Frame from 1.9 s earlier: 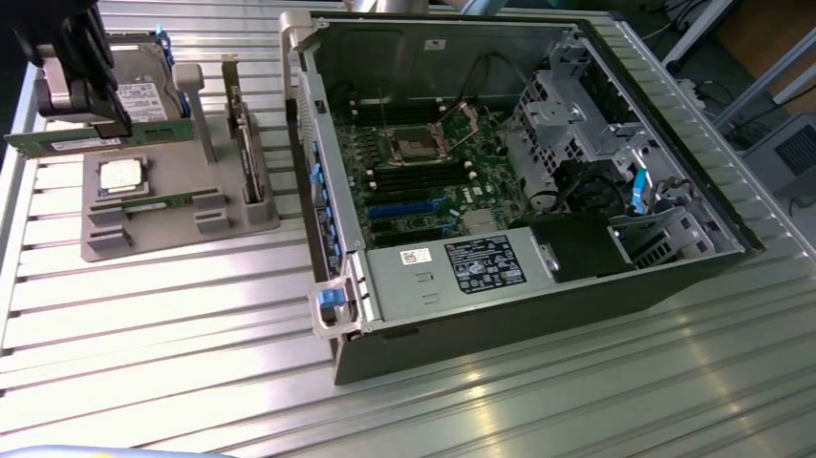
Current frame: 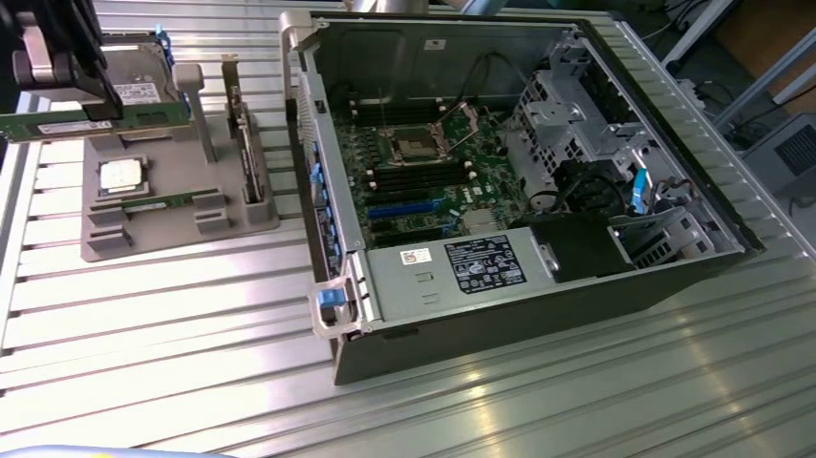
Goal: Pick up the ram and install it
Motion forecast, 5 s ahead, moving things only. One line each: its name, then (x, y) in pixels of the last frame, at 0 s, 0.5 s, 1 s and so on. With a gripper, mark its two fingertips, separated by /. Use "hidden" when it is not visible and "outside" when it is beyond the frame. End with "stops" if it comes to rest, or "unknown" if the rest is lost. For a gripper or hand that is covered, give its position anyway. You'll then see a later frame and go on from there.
green RAM stick: (93, 121) (91, 118) (88, 114) (83, 109) (78, 100) (74, 94) (76, 93) (84, 93) (96, 93) (102, 93) (111, 92)
black robot gripper: (105, 120)/(107, 113) (103, 116)/(106, 110) (101, 111)/(103, 105) (97, 105)/(99, 100) (92, 96)/(94, 91) (88, 90)/(90, 85) (91, 89)/(93, 84) (99, 89)/(102, 84) (111, 89)/(114, 84) (117, 89)/(120, 84) (126, 88)/(129, 83)

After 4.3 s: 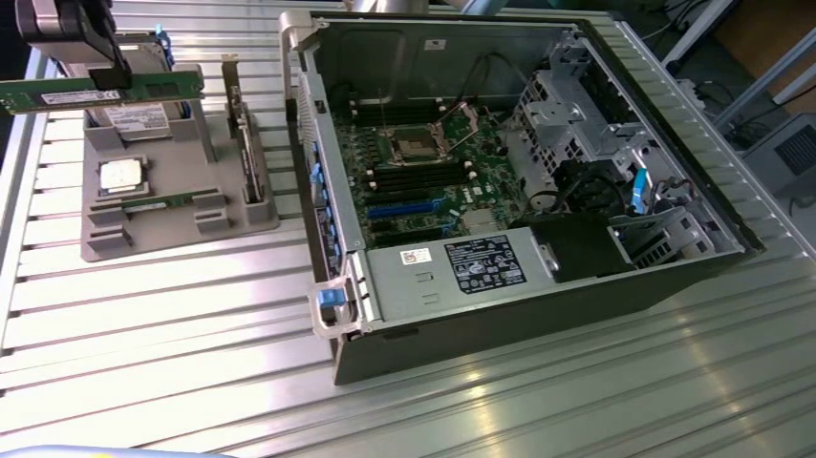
green RAM stick: (98, 93) (107, 92) (118, 91) (129, 90) (137, 90) (146, 90) (154, 89) (162, 89) (170, 89) (176, 89) (182, 88)
black robot gripper: (114, 89)/(116, 84) (123, 88)/(125, 83) (133, 88)/(135, 83) (144, 88)/(147, 83) (153, 88)/(155, 82) (161, 87)/(163, 82) (170, 87)/(172, 82) (179, 87)/(180, 82) (186, 87)/(187, 81) (193, 87)/(194, 81) (199, 87)/(200, 81)

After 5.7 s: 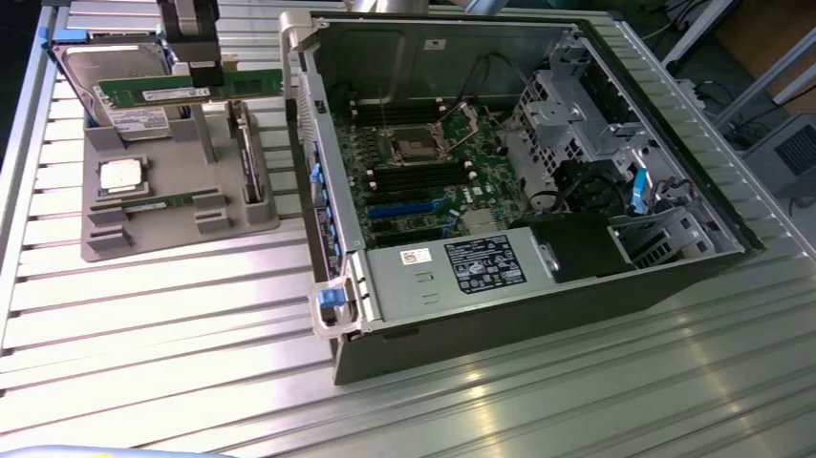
green RAM stick: (191, 88) (195, 88) (200, 88) (208, 88) (215, 88) (221, 88) (224, 88) (229, 88) (235, 88) (243, 87) (251, 87)
black robot gripper: (208, 87)/(209, 81) (211, 87)/(213, 81) (217, 87)/(218, 81) (224, 86)/(226, 81) (232, 85)/(233, 80) (237, 85)/(238, 80) (240, 85)/(242, 80) (245, 85)/(246, 80) (250, 85)/(252, 80) (258, 85)/(260, 79) (267, 84)/(268, 79)

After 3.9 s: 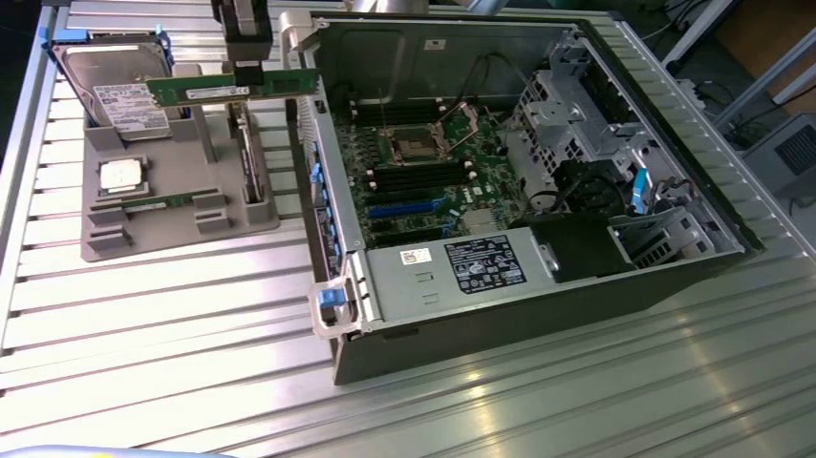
green RAM stick: (233, 88) (241, 87) (250, 87) (258, 87) (265, 87) (274, 86) (284, 86) (294, 85) (305, 85) (311, 85) (316, 85)
black robot gripper: (249, 85)/(250, 80) (257, 85)/(258, 80) (265, 84)/(266, 79) (273, 84)/(274, 79) (281, 84)/(281, 79) (290, 84)/(290, 79) (299, 84)/(299, 79) (310, 84)/(310, 79) (321, 83)/(321, 78) (326, 83)/(326, 78) (333, 83)/(333, 78)

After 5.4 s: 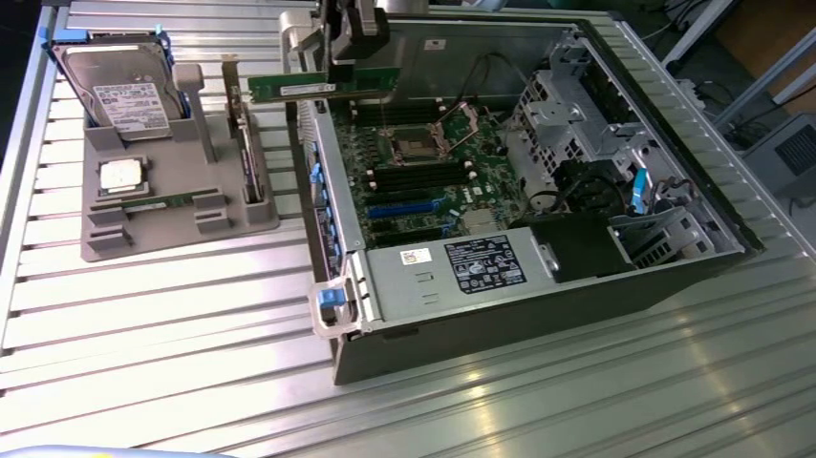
green RAM stick: (323, 85) (331, 85) (339, 84) (347, 84) (354, 84) (361, 84) (371, 84) (380, 84) (388, 84) (399, 84) (411, 84)
black robot gripper: (339, 83)/(339, 78) (348, 83)/(348, 78) (356, 83)/(356, 78) (363, 82)/(363, 77) (370, 82)/(370, 77) (378, 81)/(378, 76) (388, 81)/(386, 76) (396, 81)/(395, 76) (405, 81)/(404, 76) (416, 81)/(415, 76) (429, 80)/(427, 75)

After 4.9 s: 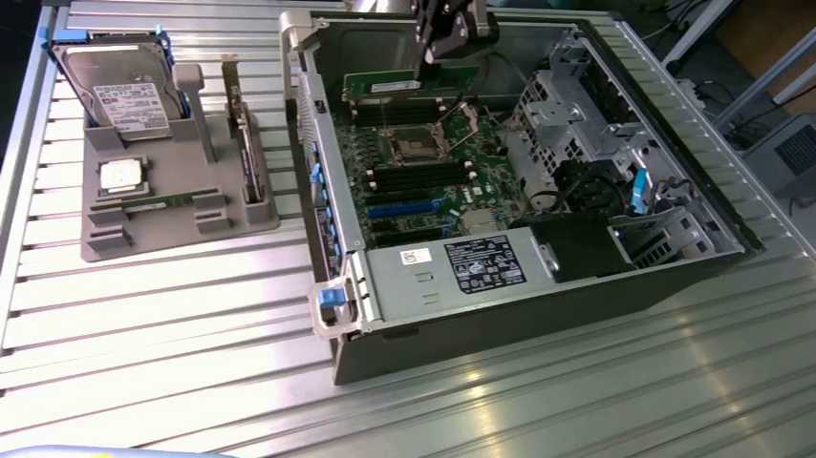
green RAM stick: (409, 84) (416, 83) (425, 83) (437, 83) (449, 83) (461, 83) (469, 83) (475, 83) (479, 82) (484, 82) (488, 82)
black robot gripper: (427, 80)/(426, 75) (434, 80)/(433, 75) (443, 80)/(442, 75) (454, 80)/(453, 75) (466, 80)/(465, 75) (477, 79)/(476, 74) (486, 79)/(485, 74) (492, 79)/(491, 74) (497, 79)/(496, 74) (502, 79)/(500, 74) (506, 79)/(505, 74)

